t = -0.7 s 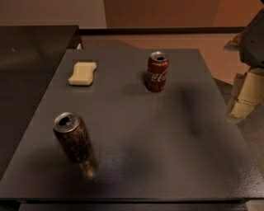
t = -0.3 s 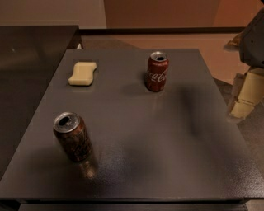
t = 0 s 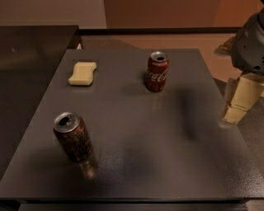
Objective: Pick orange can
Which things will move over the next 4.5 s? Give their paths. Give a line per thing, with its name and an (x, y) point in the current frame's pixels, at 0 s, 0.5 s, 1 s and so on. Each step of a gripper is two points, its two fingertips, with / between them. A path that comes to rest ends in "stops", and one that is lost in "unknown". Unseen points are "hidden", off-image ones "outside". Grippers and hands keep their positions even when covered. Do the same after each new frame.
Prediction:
orange can: (73, 137) (73, 137) (73, 137) (73, 137) (73, 137) (73, 137) (73, 136) (72, 132) (73, 116) (75, 90)
robot gripper: (225, 124)/(216, 52) (195, 136)/(186, 59) (160, 143)/(155, 65) (131, 151)/(126, 74) (106, 163)/(101, 87) (91, 168)/(85, 95) (79, 158)/(76, 107) (73, 145)/(73, 113) (73, 127)/(75, 96) (75, 100)/(77, 69)

